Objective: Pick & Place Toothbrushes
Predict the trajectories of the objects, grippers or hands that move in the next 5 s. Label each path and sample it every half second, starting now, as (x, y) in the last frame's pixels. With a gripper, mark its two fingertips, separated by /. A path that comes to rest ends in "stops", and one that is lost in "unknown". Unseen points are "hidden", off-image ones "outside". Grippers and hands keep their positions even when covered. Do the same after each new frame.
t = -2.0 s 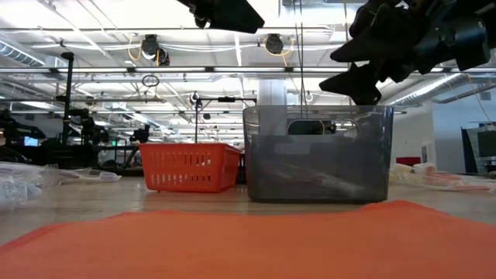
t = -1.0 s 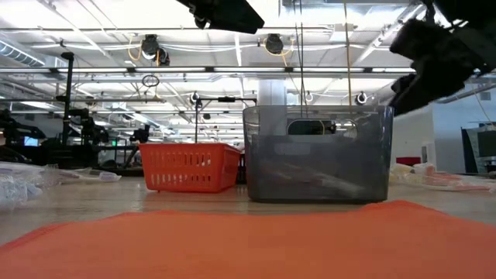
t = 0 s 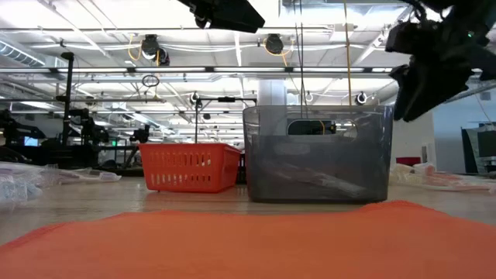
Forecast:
wrapped red toothbrush: (440, 177) (440, 177) (440, 177) (440, 177) (436, 168) (431, 158) (418, 141) (372, 100) (335, 82) (330, 86) (331, 109)
robot's right gripper: (403, 120)/(394, 119) (429, 146)/(415, 142) (442, 152)/(425, 146) (442, 168)/(424, 161) (429, 168)/(421, 165) (423, 161)/(423, 161) (394, 112)/(394, 112) (356, 69)/(356, 69) (325, 45)/(325, 45) (321, 49)/(321, 49) (320, 74)/(320, 74)

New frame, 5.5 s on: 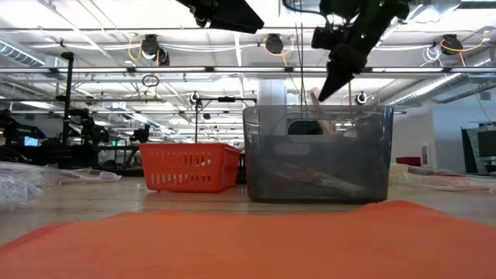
wrapped red toothbrush: (332, 132) (326, 136) (316, 147) hidden hidden hidden hidden hidden hidden hidden hidden
robot's left gripper: (257, 30)/(262, 26) (257, 30)/(262, 26) (257, 30)/(262, 26) (251, 42)/(256, 39) (220, 74)/(226, 75) (178, 103)/(185, 106) (139, 115)/(147, 120) (102, 142)/(109, 149) (108, 143)/(116, 150) (110, 145)/(118, 152) (86, 158)/(93, 166)
robot's right gripper: (320, 101)/(320, 101) (314, 110)/(314, 110) (314, 111)/(314, 111) (312, 110)/(312, 110) (304, 98)/(302, 101) (300, 82)/(296, 87) (308, 69)/(301, 75) (321, 62)/(310, 70) (326, 74)/(317, 80) stops

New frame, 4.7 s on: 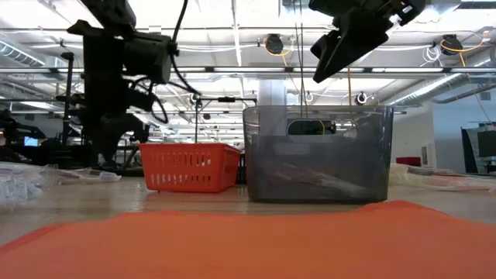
wrapped purple toothbrush: (60, 173) (59, 173) (58, 174) (61, 171) (65, 154) (124, 103) (185, 71) (213, 48) (232, 46) (251, 55) (268, 65)
robot's left gripper: (99, 151)/(106, 159) (84, 163)/(92, 171) (79, 177)/(87, 184) (83, 181)/(83, 181) (101, 160)/(101, 160) (160, 106)/(160, 106) (216, 61)/(216, 61) (240, 25)/(240, 25) (254, 22)/(254, 22) (263, 15)/(264, 15) (264, 26)/(264, 26)
robot's right gripper: (327, 74)/(317, 81) (327, 74)/(317, 81) (326, 73)/(317, 80) (326, 73)/(316, 80) (326, 73)/(316, 80) (325, 73)/(316, 80) (307, 66)/(302, 72) (281, 36)/(278, 45) (262, 2)/(259, 13) (259, 4)/(258, 14) (261, 13)/(261, 15)

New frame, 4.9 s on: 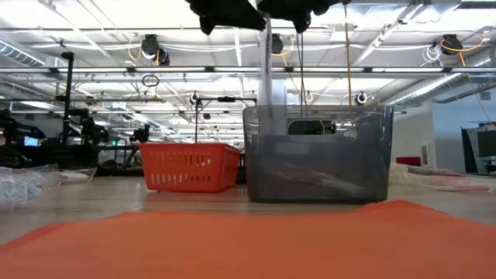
wrapped purple toothbrush: (266, 64) (275, 69) (301, 76) (326, 93) (342, 124) (331, 169) (327, 170) stops
translucent gray bin: (318, 153) (318, 153) (318, 153) (318, 153) (329, 153) stops
robot's left gripper: (264, 25)/(264, 24) (259, 35)/(259, 34) (246, 52)/(248, 51) (236, 63)/(239, 62) stops
robot's right gripper: (260, 11)/(260, 14) (266, 22)/(265, 25) (282, 29)/(281, 33) (295, 51)/(294, 56) (306, 77)/(304, 86) (307, 79)/(303, 92) (342, 81)/(338, 92) (416, 139)/(412, 143) (425, 167)/(420, 170) (413, 174)/(408, 175) (416, 189)/(412, 189)

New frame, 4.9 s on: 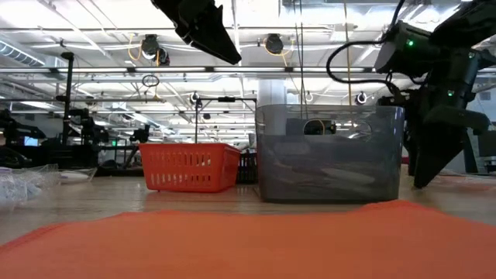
wrapped orange and white toothbrush: (454, 185) (453, 184) (443, 136) (368, 58) (340, 28) (330, 18) (330, 20) (328, 24) (319, 37) (307, 54) (280, 85)
robot's left gripper: (237, 62)/(240, 61) (238, 61)/(241, 59) (248, 49)/(252, 46) (261, 29)/(266, 23) (277, 4)/outside (308, 2)/outside (323, 4)/outside (326, 4)/(327, 1) (325, 12)/(325, 12) (307, 42)/(307, 42) (283, 75)/(283, 75)
robot's right gripper: (417, 185)/(412, 185) (409, 183)/(409, 184) (371, 118)/(371, 118) (327, 19)/(326, 20) outside outside outside outside outside outside outside

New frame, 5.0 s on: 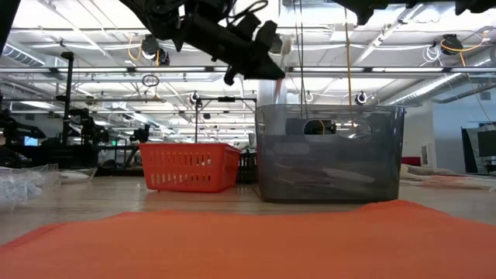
wrapped orange and white toothbrush: (280, 85) (281, 101) (283, 116) (283, 129) hidden hidden hidden hidden hidden hidden hidden
robot's left gripper: (283, 75)/(283, 75) (280, 81)/(280, 81) (288, 102)/(288, 102) (286, 117)/(288, 116) (283, 119)/(290, 115) (282, 119)/(291, 115) (282, 113)/(289, 109) stops
robot's right gripper: outside outside outside outside/(319, 1) outside/(319, 1) (322, 0)/(320, 9) (378, 39)/(368, 53) outside/(476, 101) outside outside outside

